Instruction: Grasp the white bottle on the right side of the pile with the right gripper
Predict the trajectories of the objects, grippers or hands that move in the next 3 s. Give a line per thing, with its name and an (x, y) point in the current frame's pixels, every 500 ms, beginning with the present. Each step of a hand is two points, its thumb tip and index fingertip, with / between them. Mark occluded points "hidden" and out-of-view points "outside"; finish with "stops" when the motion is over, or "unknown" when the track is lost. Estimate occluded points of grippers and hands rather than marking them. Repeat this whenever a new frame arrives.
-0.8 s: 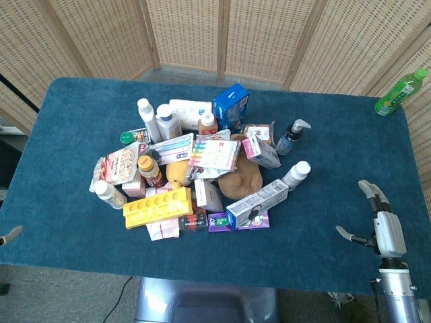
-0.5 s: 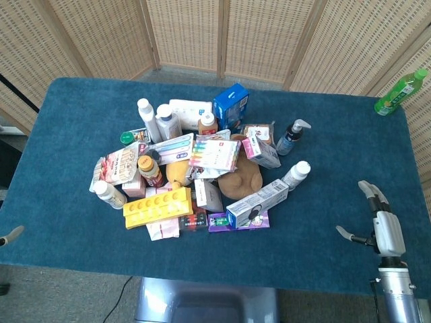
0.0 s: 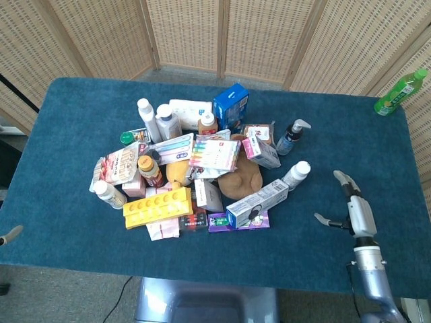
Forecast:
white bottle: (295, 176) (295, 176) (296, 180) (298, 183) (303, 177) (303, 158) (302, 145)
left robot hand: (22, 227)/(0, 185) (26, 227)/(0, 183) (26, 226)/(0, 182) (26, 225)/(0, 181) (26, 225)/(0, 181) (27, 226)/(1, 178) (28, 227)/(2, 175)
right robot hand: (315, 215)/(335, 172) (302, 192)/(323, 153) (296, 190)/(308, 158) (290, 186)/(296, 164) (288, 174)/(299, 162) (287, 157)/(299, 144) (284, 145)/(297, 130)

